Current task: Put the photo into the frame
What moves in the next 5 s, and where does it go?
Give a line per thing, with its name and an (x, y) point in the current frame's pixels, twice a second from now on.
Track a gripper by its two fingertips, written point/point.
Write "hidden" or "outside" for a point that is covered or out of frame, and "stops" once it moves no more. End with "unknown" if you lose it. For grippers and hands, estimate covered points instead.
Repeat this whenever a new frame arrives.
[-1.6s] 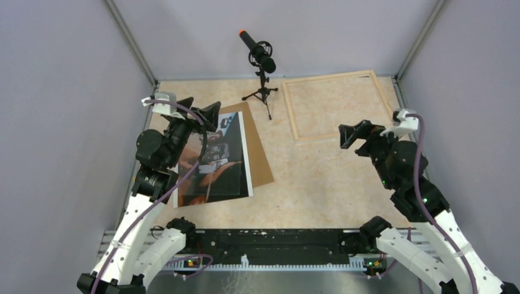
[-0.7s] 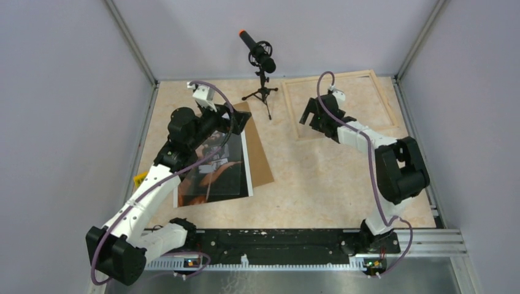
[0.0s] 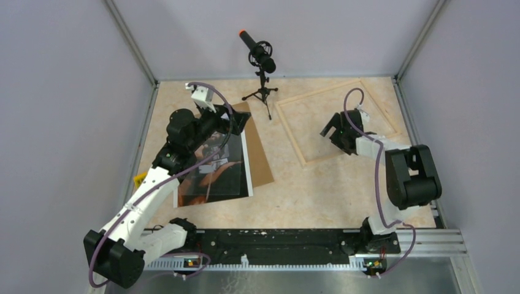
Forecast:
light wooden picture frame: (336, 120) (337, 128) (338, 135) stops
robot's left gripper: (229, 107)/(249, 112) (232, 109)/(252, 114) (232, 127)/(252, 126) (198, 162)/(215, 149) (198, 175)/(213, 159) (214, 174)/(228, 160) (179, 154)/(197, 141) (166, 158)/(184, 147) (174, 160)/(191, 148) (169, 145)/(185, 131) (159, 147)/(175, 134)
robot's right gripper: (323, 134)/(340, 146) (328, 152)/(346, 165) (304, 154)/(325, 159) (264, 163)/(279, 169) (247, 164)/(262, 168) (254, 163)/(269, 169) (251, 160)/(267, 164) (254, 157)/(269, 161) stops

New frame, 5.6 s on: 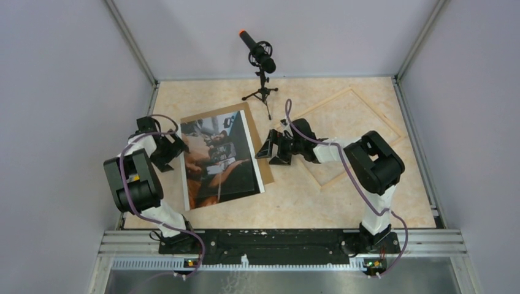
printed photo with white borders: (219, 159) (231, 159) (230, 159) (229, 159) (229, 159) (229, 159) (229, 159) (236, 159) (246, 160) stops
brown backing board: (224, 151) (224, 151) (224, 151) (224, 151) (224, 151) (224, 151) (224, 151) (231, 151) (240, 152) stops
clear plastic sheet: (217, 157) (228, 157) (228, 157) (227, 157) (227, 157) (227, 157) (227, 157) (234, 157) (243, 158) stops
robot's left gripper: (175, 168)/(189, 153) (189, 174)/(202, 159) (188, 166)/(203, 152) (209, 175)/(225, 163) (209, 175)/(225, 162) (209, 174)/(225, 161) (209, 173)/(225, 161) (211, 167)/(227, 157) (209, 149)/(226, 141) (213, 176)/(228, 165) (213, 173)/(228, 162)
robot's right gripper: (256, 157)/(269, 163) (260, 164)/(275, 169) (267, 172)/(276, 175) (269, 179)/(281, 181) (262, 183)/(272, 186) (259, 181)/(267, 184) (255, 171)/(261, 174) (249, 162)/(249, 162) (275, 181)/(275, 181) (276, 190)/(279, 190) (262, 174)/(268, 176)

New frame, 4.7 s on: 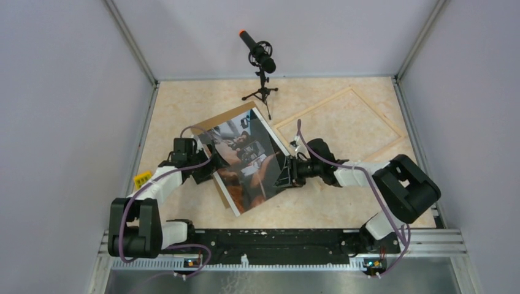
clear plastic sheet: (246, 158) (246, 158) (245, 158) (252, 170) (322, 137) (330, 136) (336, 135) stops
robot's left gripper: (213, 177)/(229, 165) (213, 172)/(228, 162) (214, 171)/(230, 161) (199, 124)/(219, 120) (208, 125)/(227, 120) (238, 120)/(255, 119) (258, 139)/(278, 146) (248, 135)/(269, 140) stops
robot's right gripper: (273, 185)/(277, 187) (258, 170)/(265, 172) (260, 162)/(260, 162) (274, 169)/(274, 169) (324, 145)/(324, 145) (339, 127)/(339, 127) (343, 138)/(343, 138) (333, 140)/(337, 148) (340, 137)/(340, 137) (343, 141)/(343, 141) (350, 145)/(350, 145)

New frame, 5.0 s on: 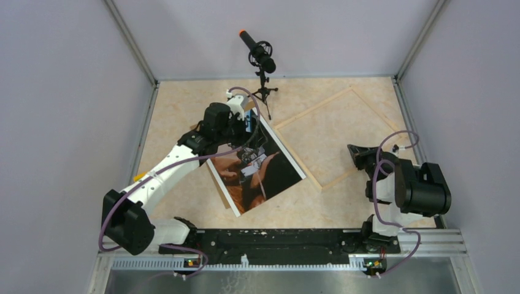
robot's right gripper: (350, 145)/(350, 145) (350, 144)/(350, 145) (350, 143)/(350, 143) (353, 146)/(353, 146) (354, 146)/(354, 146) (352, 148)/(352, 148) (351, 152)/(351, 152) (351, 153)/(351, 153) stops

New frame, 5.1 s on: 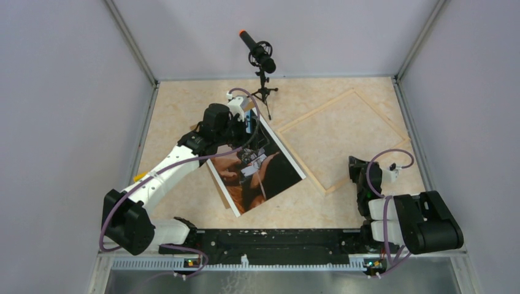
robot's right gripper: (352, 157)/(352, 157) (352, 156)/(352, 156) (352, 156)/(352, 156) (352, 157)/(352, 157) (351, 161)/(351, 161) (349, 159)/(350, 161) (338, 143)/(347, 160) (331, 158)/(349, 172) (330, 170)/(351, 182) (335, 169)/(356, 183) (347, 165)/(361, 178)

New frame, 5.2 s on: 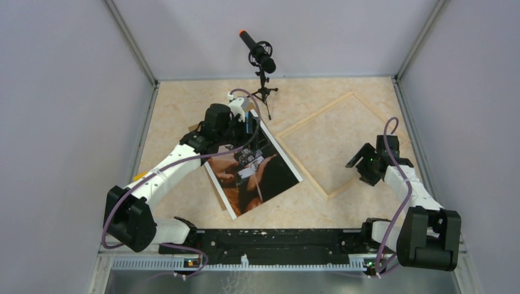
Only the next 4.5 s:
robot's left gripper: (251, 139)/(268, 142) (251, 139)/(269, 142) (251, 139)/(269, 142) (255, 141)/(272, 145) (253, 142)/(272, 145) (237, 149)/(256, 147) (246, 153)/(260, 147) (273, 152)/(285, 143) (281, 139)/(292, 130) (270, 135)/(282, 126)
robot's right gripper: (348, 166)/(360, 177) (349, 165)/(359, 175) (346, 162)/(356, 171) (344, 158)/(359, 170) (303, 150)/(317, 149) (292, 150)/(297, 148) (301, 162)/(302, 161) (305, 169)/(305, 169) (306, 169)/(307, 168) (308, 150)/(309, 149)

